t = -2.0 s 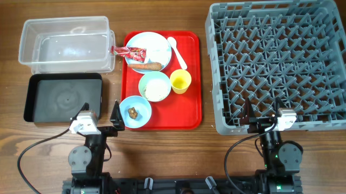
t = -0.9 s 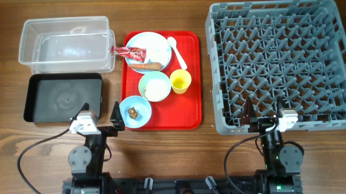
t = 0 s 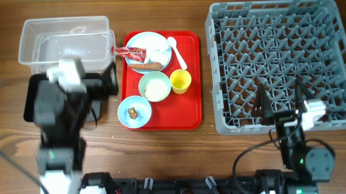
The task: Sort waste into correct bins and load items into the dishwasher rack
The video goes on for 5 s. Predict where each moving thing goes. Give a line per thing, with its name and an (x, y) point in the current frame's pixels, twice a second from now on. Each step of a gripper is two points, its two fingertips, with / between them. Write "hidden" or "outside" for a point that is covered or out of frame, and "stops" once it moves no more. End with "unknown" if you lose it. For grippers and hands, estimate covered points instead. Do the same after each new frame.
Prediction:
red wrapper: (130, 53) (130, 53) (130, 54) hidden (147, 29) (102, 33) (77, 54) hidden (73, 54) stops
crumpled white napkin: (157, 53) (157, 53) (157, 53) (157, 54) (156, 40) (110, 27) (85, 50) stops
robot's left gripper: (82, 61)/(113, 62) (122, 30)/(149, 31) (137, 49)/(160, 49) (145, 51)/(153, 50) (149, 48)/(149, 48) (88, 26)/(89, 26) (64, 41)/(87, 29) (99, 43)/(124, 38) (140, 63)/(156, 55) (143, 69)/(159, 61) (142, 65)/(157, 58)
robot's right gripper: (260, 82)/(296, 77) (246, 63)/(277, 59) (238, 68)/(265, 68) (238, 68)/(264, 69) (238, 68)/(264, 69) (238, 68)/(264, 70) (238, 68)/(263, 71) (238, 69)/(263, 72) (238, 70)/(263, 73) stops

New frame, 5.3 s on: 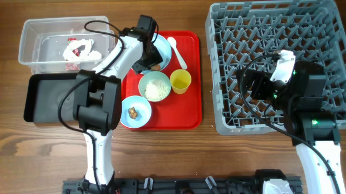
carrot: (145, 67) (118, 60) (88, 52) (80, 65) (72, 79) hidden hidden (61, 84) (61, 84) hidden hidden
light blue bowl: (135, 112) (135, 112) (135, 112) (135, 112) (135, 112) (135, 112) (135, 112) (135, 112) (128, 105) (94, 97) (75, 88)
brown food scrap: (132, 113) (132, 113) (132, 113) (132, 113) (132, 113) (132, 113) (132, 113) (132, 113) hidden (75, 100) hidden
robot's left gripper: (142, 69)/(157, 62) (149, 63)/(152, 61) (90, 45)/(94, 42) (50, 101)/(51, 97) (65, 111)/(68, 96) (91, 81)/(107, 70) (154, 107)/(167, 111) (149, 113)/(155, 114) (149, 114)/(149, 114) (99, 81)/(99, 81) (71, 82)/(71, 82)

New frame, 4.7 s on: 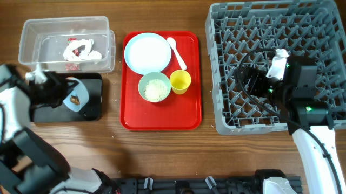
light blue bowl: (75, 94) (75, 84) (75, 82) (69, 84) (102, 85) (139, 112) stops
brown food scrap: (75, 100) hidden hidden (70, 114) stops
light green bowl: (155, 87) (155, 87) (155, 87) (155, 87) (155, 87) (156, 86) (156, 86) hidden hidden (147, 66) (112, 74)
white rice: (156, 89) (156, 89) (156, 89) (156, 89) (156, 89) (157, 88) hidden hidden hidden hidden (99, 81)
robot's left gripper: (79, 82)/(79, 82) (67, 75)/(67, 75) (64, 72)/(64, 72) (59, 73)/(59, 73) (113, 77)/(113, 77) (157, 114)/(157, 114) (152, 109)/(163, 111) (162, 92)/(171, 99) (167, 94)/(168, 95) (165, 79)/(165, 79) (124, 67)/(124, 67)

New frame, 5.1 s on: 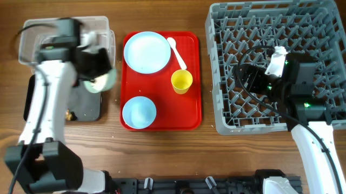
light green bowl: (100, 77) (78, 82) (73, 79) (68, 75) (64, 78) (88, 76) (125, 74) (131, 78) (136, 82) stops
white rice: (99, 81) (73, 89) (70, 100) stops
yellow cup: (182, 81) (182, 81) (182, 81) (182, 81) (182, 81) (182, 81) (182, 81) (182, 81) (182, 80) (185, 73) (183, 63)
robot's left gripper: (112, 67)/(112, 67) (79, 72)/(79, 72) (68, 70)/(68, 70) (64, 65)/(64, 65) (53, 71)/(53, 70) (64, 66)/(64, 66) (149, 76)/(149, 76) (149, 83)/(158, 85) (164, 69)/(179, 73) (176, 82)/(176, 82) (172, 54)/(172, 54)
robot's right gripper: (234, 69)/(257, 74) (234, 69)/(257, 74) (233, 69)/(257, 74) (233, 69)/(257, 74) (233, 69)/(256, 74) (233, 68)/(255, 74) (233, 67)/(256, 73) (233, 67)/(256, 73) (233, 68)/(255, 73) (233, 68)/(255, 73) (220, 55)/(238, 53)

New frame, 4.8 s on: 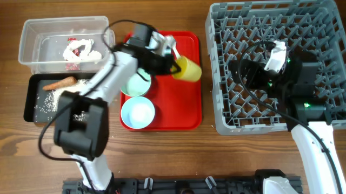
light green bowl: (135, 82) (135, 82) (135, 82) (135, 82) (135, 82) (135, 82) (135, 82) (135, 82) (135, 82) (135, 82) (140, 76)
yellow cup: (187, 70) (178, 54) (184, 58) (200, 64) (222, 74) (245, 83) (244, 105) (237, 115) stops
robot's left gripper: (181, 69)/(181, 69) (178, 57)/(178, 57) (186, 62)/(186, 62) (186, 63)/(186, 61) (185, 62)/(186, 60) (156, 71)/(165, 69) (152, 72)/(161, 70) (151, 72)/(162, 70) (139, 66)/(150, 63) (74, 66)/(98, 53) (73, 67)/(97, 53)
robot's right gripper: (229, 62)/(251, 66) (200, 59)/(208, 47) (186, 68)/(189, 56) (185, 67)/(188, 58) (226, 57)/(229, 56) (249, 77)/(265, 80) (237, 104)/(254, 107) (232, 97)/(253, 101) (203, 59)/(223, 60) (149, 75)/(161, 74) (149, 83)/(150, 83)

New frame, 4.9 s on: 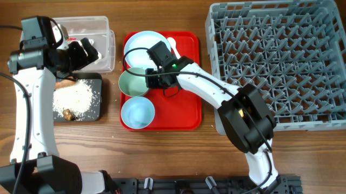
light blue bowl: (138, 113) (140, 114) (141, 114) (141, 114) (141, 114) (141, 114) (141, 114) (141, 114) (157, 95) (190, 56) (265, 63)
light green bowl: (135, 82) (164, 53) (211, 24) (252, 15) (242, 32) (232, 43) (227, 50) (227, 50) (227, 50) hidden hidden
robot's right gripper: (148, 83)/(152, 83) (152, 81)/(152, 81) (259, 31)/(260, 32) (250, 12)/(250, 12) (237, 24)/(237, 24) (213, 31)/(225, 14) (158, 61)/(182, 47) (145, 106)/(161, 105) (155, 109)/(155, 109) (240, 55)/(240, 55) (276, 62)/(276, 62)

